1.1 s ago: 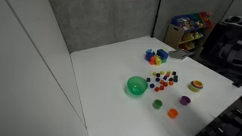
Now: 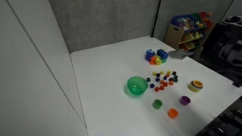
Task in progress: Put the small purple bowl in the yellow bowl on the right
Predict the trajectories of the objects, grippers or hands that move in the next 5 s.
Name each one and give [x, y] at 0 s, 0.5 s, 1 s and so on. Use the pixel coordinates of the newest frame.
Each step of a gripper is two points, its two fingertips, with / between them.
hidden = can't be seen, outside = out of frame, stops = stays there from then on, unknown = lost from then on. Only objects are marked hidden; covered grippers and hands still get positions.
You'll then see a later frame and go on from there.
gripper: outside/[237, 50] outside/[232, 52] [228, 52]/[218, 57] [214, 61]/[205, 67] [206, 71]/[198, 78] [206, 74]/[198, 81] [200, 79]/[192, 85] [195, 85]/[186, 91] [193, 91]/[185, 97] [191, 93]/[183, 99] [189, 96]/[182, 102]

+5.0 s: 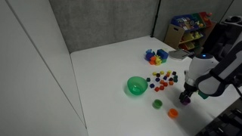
small purple bowl: [185, 101] [185, 99] [188, 92] [191, 84] [194, 78] [199, 79] [200, 81] [199, 83] stops
gripper: [189, 96]/[182, 102] [187, 97]/[182, 101] [186, 88]/[180, 90] [191, 79]/[184, 81] [198, 76]/[191, 78] [203, 78]/[196, 80] [204, 80]/[197, 82] [205, 80]/[196, 82] [203, 80]/[194, 83] [199, 83]/[190, 87] [197, 84]/[190, 87]

